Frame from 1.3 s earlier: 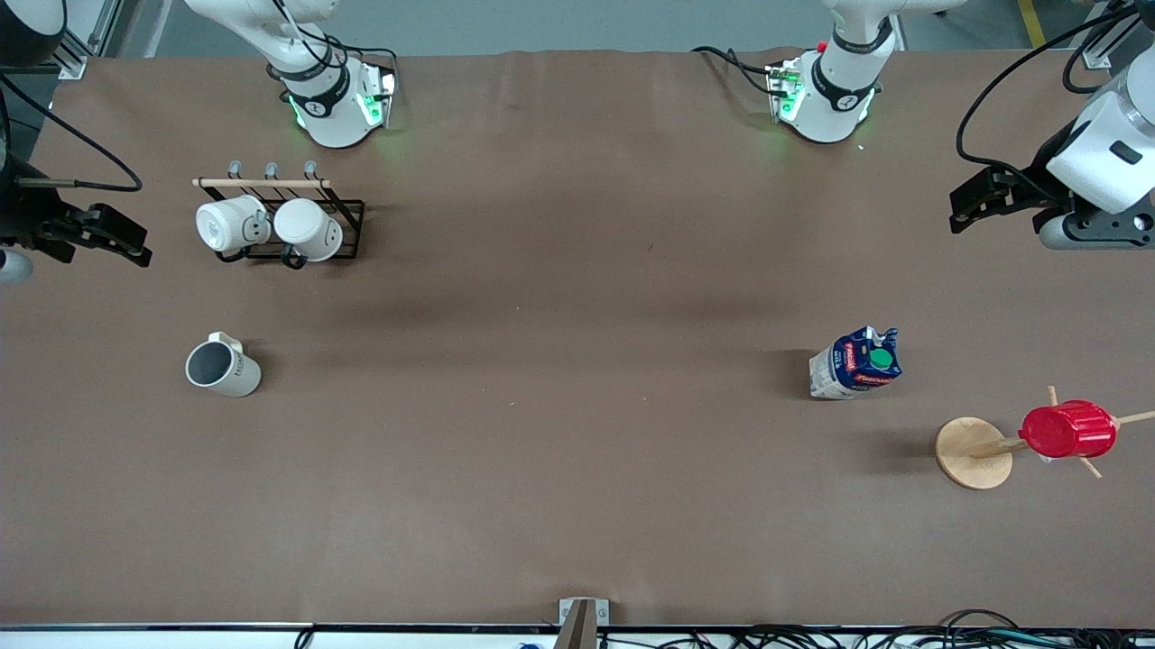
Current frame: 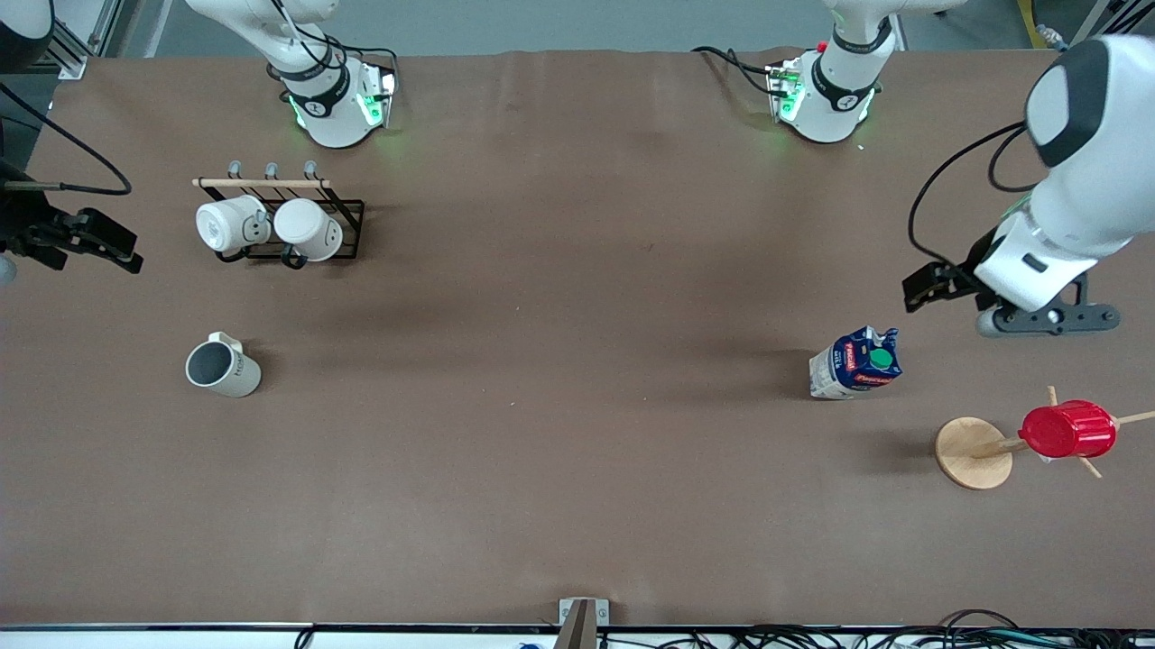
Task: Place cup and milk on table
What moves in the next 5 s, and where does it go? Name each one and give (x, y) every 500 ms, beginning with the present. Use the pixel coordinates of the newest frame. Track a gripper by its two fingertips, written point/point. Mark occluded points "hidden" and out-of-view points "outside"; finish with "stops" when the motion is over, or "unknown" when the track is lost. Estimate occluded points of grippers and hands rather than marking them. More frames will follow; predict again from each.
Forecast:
grey mug: (222, 366) (222, 366) (222, 366) (222, 366) (226, 364) (230, 363) (289, 357) (370, 350) (451, 343) (498, 344) (525, 349)
blue and white milk carton: (854, 364) (854, 364) (854, 364) (854, 364) (854, 364) (854, 364) (850, 368) (846, 373) (841, 379) (797, 375) (731, 368)
robot's left gripper: (911, 306)/(977, 304) (880, 345)/(939, 343) (864, 357)/(920, 355) (854, 354)/(905, 353) (855, 356)/(897, 355) (858, 356)/(890, 355) (861, 356)/(884, 355) (858, 359)/(880, 359) (849, 367)/(873, 369) (833, 365)/(857, 367) (756, 350)/(780, 352)
robot's right gripper: (66, 263)/(136, 266) (91, 312)/(151, 315) (135, 354)/(186, 357) (150, 370)/(197, 372) (175, 359)/(216, 361) (200, 356)/(210, 356) (212, 353)/(214, 353) (276, 347)/(279, 347) (425, 325)/(427, 326) (508, 334)/(510, 335) (529, 337)/(532, 339)

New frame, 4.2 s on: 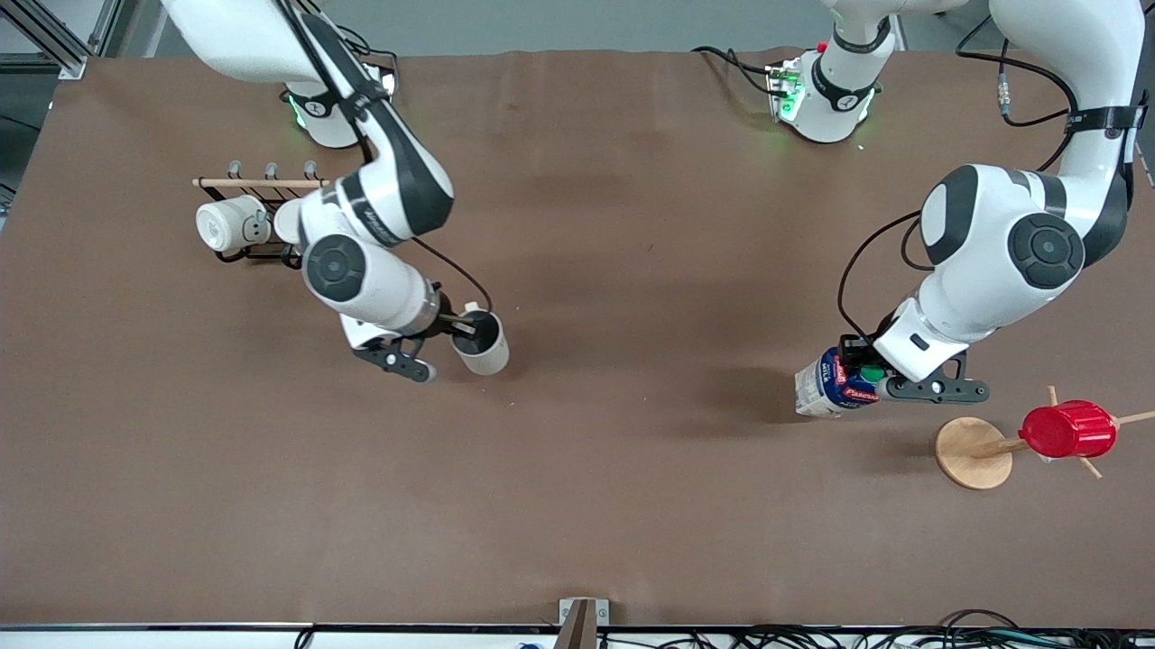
grey mug: (480, 341) (507, 346) (535, 351) (545, 353) stops
blue and white milk carton: (839, 380) (774, 373) (708, 365) (645, 357) (612, 353) stops
robot's left gripper: (847, 369)/(872, 370) (803, 360)/(828, 361) (726, 348)/(750, 351) (641, 338)/(664, 340) (603, 339)/(626, 340) (600, 339)/(623, 339) (591, 339)/(630, 338) (613, 361)/(670, 359) (800, 351)/(869, 341) (901, 297)/(978, 287) (940, 232)/(1014, 228)
robot's right gripper: (458, 328)/(460, 328) (526, 335)/(528, 336) (529, 336)/(539, 340) (498, 337)/(532, 354) (382, 325)/(427, 343) (215, 308)/(266, 322) (101, 275)/(156, 281) (69, 272)/(125, 278) (38, 273)/(99, 276) stops

